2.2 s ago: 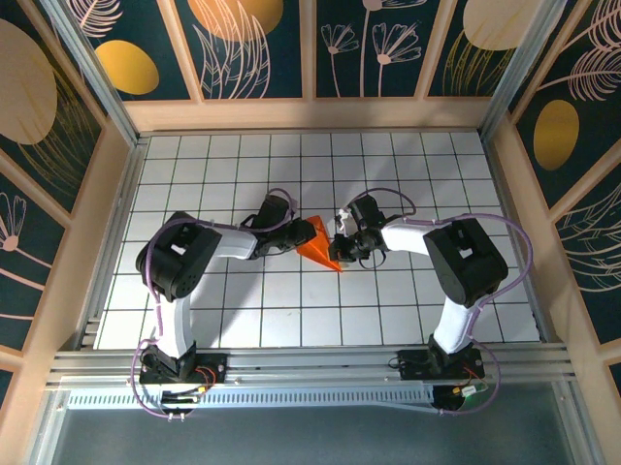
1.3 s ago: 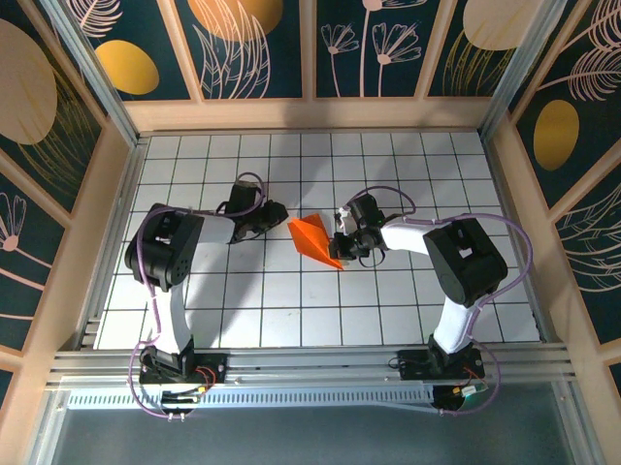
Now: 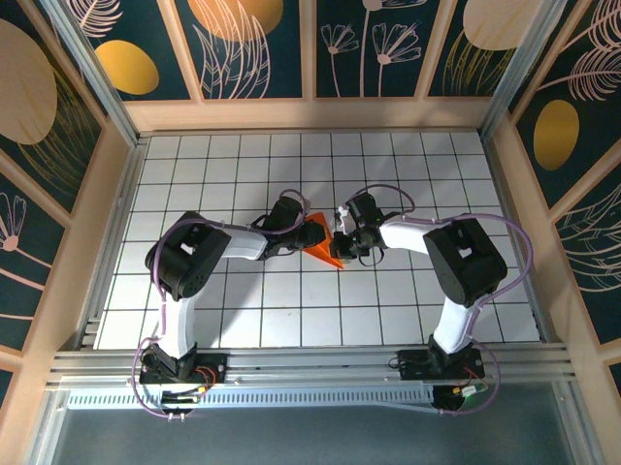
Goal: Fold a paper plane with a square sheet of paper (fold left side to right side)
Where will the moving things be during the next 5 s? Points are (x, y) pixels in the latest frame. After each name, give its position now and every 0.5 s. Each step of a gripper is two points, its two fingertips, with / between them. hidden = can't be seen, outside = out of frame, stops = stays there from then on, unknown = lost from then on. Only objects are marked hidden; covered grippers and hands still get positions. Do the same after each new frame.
robot's left gripper: (320, 236)/(323, 235) (317, 233)/(320, 232) (301, 223)/(305, 221) (282, 212)/(286, 211) (312, 228)/(315, 227) (315, 232)/(317, 231) stops
robot's right gripper: (333, 255)/(333, 255) (334, 255)/(334, 255) (334, 253)/(334, 253) (333, 253)/(334, 253) (333, 253)/(334, 253) (333, 253)/(333, 253) (340, 240)/(340, 240) (329, 255)/(329, 255) (323, 248)/(323, 248) stops

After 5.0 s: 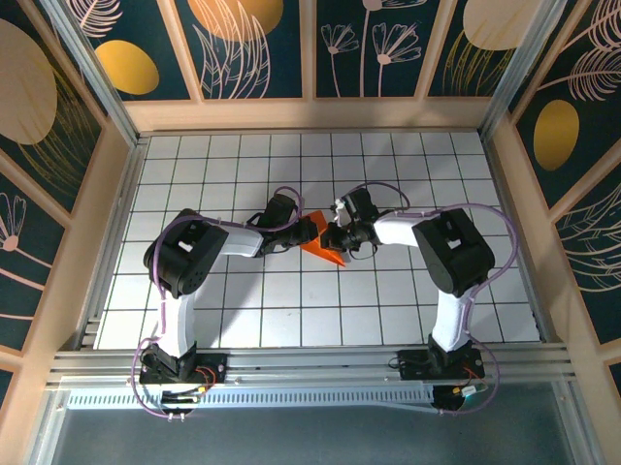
robot's left gripper: (315, 232)/(315, 232) (315, 232)/(315, 232) (315, 232)/(315, 232) (315, 232)/(315, 232) (315, 232)/(315, 232) (315, 232)/(315, 232) (315, 232)/(315, 232) (315, 232)/(315, 232) (314, 230)/(314, 230) (324, 244)/(324, 244) (324, 242)/(324, 242)
robot's right gripper: (322, 246)/(322, 246) (329, 254)/(329, 254) (328, 251)/(328, 251) (333, 258)/(333, 258) (336, 262)/(336, 262) (346, 271)/(346, 271) (331, 251)/(331, 251) stops

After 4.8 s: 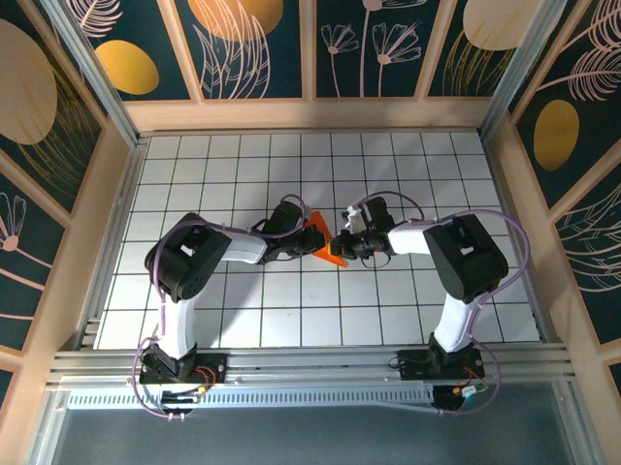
orange folded paper: (316, 236) (316, 236) (316, 236) (316, 236) (318, 237) (319, 237) (319, 237) (319, 226) (318, 208) (314, 206) (315, 201)
robot's left gripper: (324, 243)/(324, 243) (320, 239)/(320, 239) (298, 225)/(298, 225) (278, 219)/(278, 218) (269, 235)/(275, 232) (285, 248)/(292, 243) (285, 244)/(293, 239) (279, 225)/(292, 217) (297, 201)/(304, 197) (311, 201)/(314, 198) (312, 198)/(312, 198)
robot's right gripper: (331, 253)/(331, 253) (331, 253)/(331, 253) (331, 253)/(331, 253) (332, 253)/(332, 253) (331, 232)/(343, 233) (340, 230)/(352, 230) (328, 240)/(336, 239) (335, 219)/(335, 219) (333, 207)/(333, 207) (329, 207)/(329, 207) (329, 205)/(330, 205)

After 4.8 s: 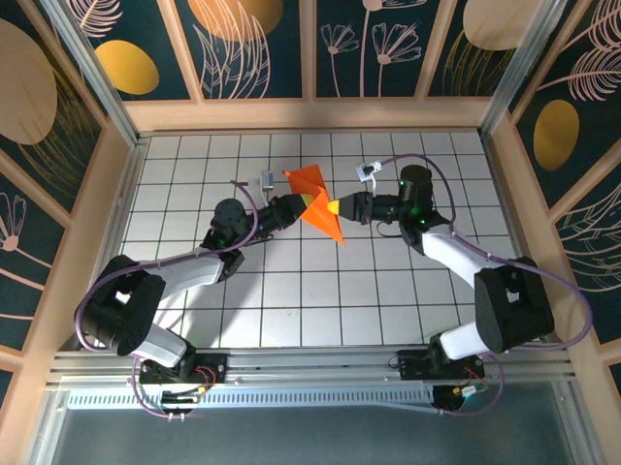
orange folded paper: (314, 201) (316, 201) (320, 201) (322, 202) (325, 198) (328, 203) (332, 216) (335, 229) stops
robot's left gripper: (312, 199)/(313, 198) (312, 198)/(312, 198) (315, 198)/(315, 198) (317, 200)/(318, 199) (282, 199)/(293, 194) (213, 221)/(234, 209) (201, 227)/(224, 213) (208, 231)/(234, 216) (224, 228)/(248, 213) (252, 221)/(272, 210) (295, 222)/(313, 214)
robot's right gripper: (329, 207)/(329, 207) (340, 202)/(346, 199) (331, 224)/(338, 222) (330, 209)/(331, 208) (336, 200)/(336, 200) (339, 210)/(339, 210) (338, 233)/(338, 233) (322, 243)/(338, 229) (321, 214)/(353, 204) (370, 202)/(399, 208) (379, 215)/(399, 227)

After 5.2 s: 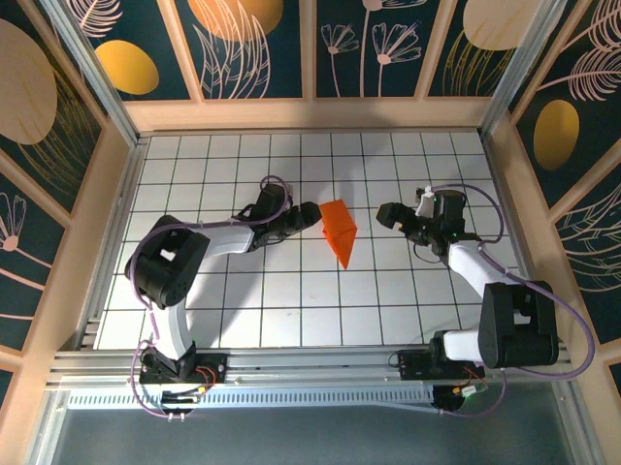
orange folded paper: (338, 231) (338, 231) (332, 235) (331, 243) (329, 251) (329, 253) (329, 257) (331, 251) stops
robot's left gripper: (300, 223)/(318, 214) (315, 217)/(326, 211) (320, 217)/(320, 217) (317, 232)/(317, 232) (320, 234)/(320, 234) (318, 233)/(318, 233) (317, 237)/(317, 237) (297, 224)/(308, 226) (315, 250)/(328, 256) (332, 263)/(349, 273) (323, 264)/(338, 274)
robot's right gripper: (378, 213)/(399, 225) (378, 213)/(399, 225) (380, 212)/(397, 221) (356, 229)/(368, 230) (335, 246)/(344, 244) (335, 239)/(340, 236) (337, 234)/(340, 233) (342, 227)/(342, 227) (348, 229)/(348, 229) stops

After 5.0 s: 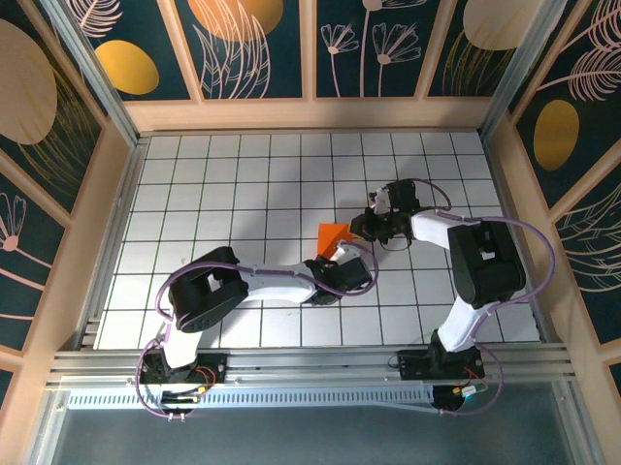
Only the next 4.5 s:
orange folded paper: (334, 251) (336, 251) (337, 251) (340, 250) (344, 248) stops
robot's left gripper: (323, 264)/(339, 274) (325, 266)/(334, 271) (328, 270)/(330, 271) (334, 269)/(334, 269) (343, 267)/(343, 267) (347, 267)/(347, 267) stops
robot's right gripper: (349, 231)/(349, 231) (349, 232)/(349, 232) (352, 232)/(352, 232) (385, 213)/(394, 219) (384, 225)/(394, 230) (375, 234)/(385, 238) (361, 238)/(371, 242) (354, 239)/(363, 244) (351, 241)/(360, 246) (348, 243)/(357, 248)

